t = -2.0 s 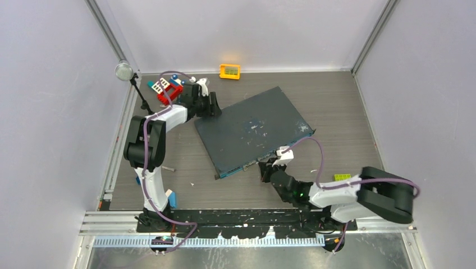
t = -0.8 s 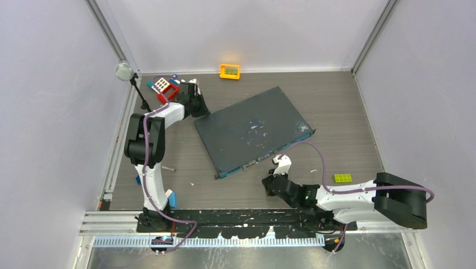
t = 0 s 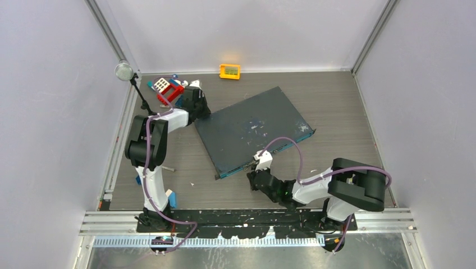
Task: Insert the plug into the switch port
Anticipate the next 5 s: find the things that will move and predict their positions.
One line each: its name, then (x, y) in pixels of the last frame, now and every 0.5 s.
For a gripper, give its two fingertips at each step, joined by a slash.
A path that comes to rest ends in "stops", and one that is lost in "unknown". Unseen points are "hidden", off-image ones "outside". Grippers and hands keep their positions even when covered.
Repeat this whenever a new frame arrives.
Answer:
robot's left gripper: (210, 114)/(211, 114) (210, 114)/(211, 114) (212, 111)/(213, 110) (214, 109)/(214, 109) (218, 106)/(219, 106) (220, 99)/(220, 98) (217, 100)/(217, 100) (215, 99)/(215, 98) (210, 101)/(210, 100) stops
robot's right gripper: (248, 174)/(248, 174) (245, 170)/(245, 170) (240, 168)/(240, 168) (240, 167)/(240, 167) (242, 168)/(242, 168) (245, 164)/(245, 164) (256, 163)/(256, 163) (261, 166)/(261, 166) (262, 166)/(262, 166) (254, 176)/(254, 176) (247, 172)/(247, 172)

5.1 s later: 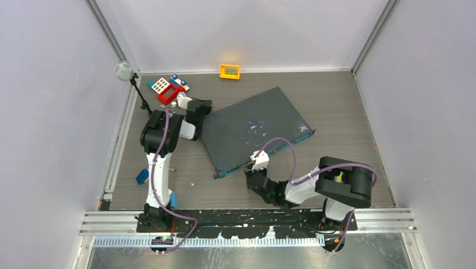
robot's left gripper: (210, 101)/(210, 101) (208, 99)/(209, 99) (205, 98)/(206, 97) (204, 97)/(205, 96) (203, 96)/(203, 96) (207, 97)/(207, 97) (208, 99)/(208, 98) (212, 102)/(218, 97) (206, 98)/(221, 92) (214, 108)/(233, 104) (173, 162)/(193, 150)
robot's right gripper: (246, 170)/(246, 170) (243, 166)/(243, 166) (241, 165)/(241, 165) (240, 163)/(240, 163) (239, 162)/(239, 162) (249, 165)/(249, 165) (270, 166)/(270, 166) (273, 169)/(273, 169) stops

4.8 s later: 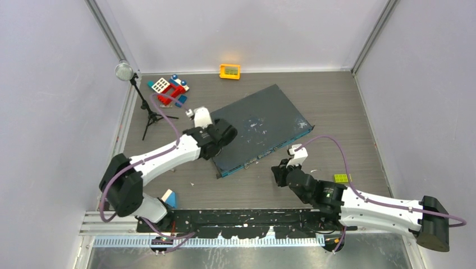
small silver plug: (168, 169) hidden hidden hidden hidden hidden hidden (236, 163) (249, 176) (254, 186) (253, 192)
robot's left gripper: (194, 145)/(216, 136) (153, 177)/(167, 159) (165, 169)/(175, 156) (169, 167)/(177, 156) (168, 170)/(175, 159) (169, 171)/(172, 167) (178, 161)/(179, 160) (234, 166)/(235, 166) (252, 178)/(253, 178) (250, 189)/(250, 189) (249, 192)/(249, 193)
robot's right gripper: (273, 168)/(274, 168) (272, 174)/(273, 174) (272, 175)/(273, 174) (273, 173)/(274, 173) (273, 173)/(274, 173) (274, 173)/(275, 173) (278, 171)/(279, 171) (284, 164)/(285, 163) (263, 185)/(265, 178) (261, 192)/(260, 179) (258, 193)/(255, 181)

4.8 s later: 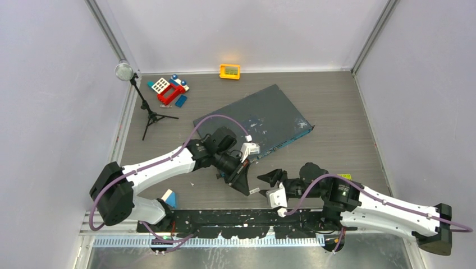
small silver plug: (253, 192) (254, 192) (254, 192) (254, 192) (254, 188) (253, 181) (256, 183) (258, 192) (258, 193) (259, 192) (259, 178)
robot's left gripper: (249, 192)/(249, 193) (249, 193)/(249, 194) (249, 194)/(249, 194) (249, 194)/(249, 195) (245, 174)/(251, 183) (218, 131)/(235, 136) (238, 150)/(243, 159) (255, 175)/(256, 186) (260, 184)/(261, 192) (263, 191)/(263, 193) (259, 175)/(260, 176)
robot's right gripper: (259, 191)/(256, 179) (260, 196)/(256, 186) (259, 194)/(256, 186) (257, 192)/(256, 189) (260, 191)/(259, 188) (256, 180)/(257, 177) (263, 183)/(263, 180) (266, 191)/(265, 188) (266, 191)/(265, 188) (267, 192)/(266, 188) (272, 185)/(274, 166)

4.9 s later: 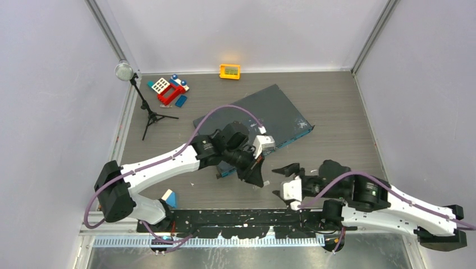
small silver plug: (263, 184) (233, 139) (228, 131) (230, 132) (232, 133) (233, 133) (238, 140) (251, 156) (259, 164) (263, 169) (262, 171)
robot's left gripper: (262, 183)/(263, 183) (232, 138)/(233, 137) (227, 130)/(227, 129) (229, 131)/(229, 130) (230, 132)/(231, 131) (232, 133)/(233, 132) (230, 135)/(236, 131) (220, 131)/(233, 125) (216, 123)/(232, 120) (216, 106)/(232, 110) (213, 107)/(225, 109)
robot's right gripper: (272, 190)/(271, 171) (259, 155)/(272, 144) (237, 142)/(249, 136) (233, 141)/(242, 137) (232, 143)/(240, 139) (232, 141)/(239, 138) (235, 140)/(238, 138) (254, 161)/(256, 158) (263, 171)/(265, 169) (265, 175)/(267, 174) (263, 176)/(265, 175)

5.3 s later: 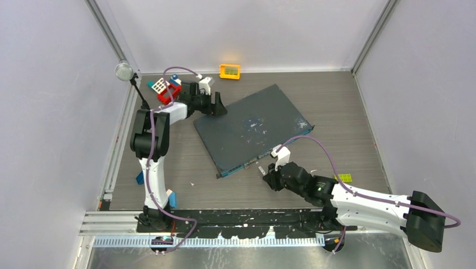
small silver plug: (263, 172) (264, 172) (260, 175) (256, 174) (253, 170) (253, 168) stops
robot's right gripper: (264, 177)/(267, 176) (265, 175)/(268, 174) (261, 180)/(263, 179) (258, 180)/(260, 179) (255, 175)/(257, 174) (255, 172)/(258, 171) stops

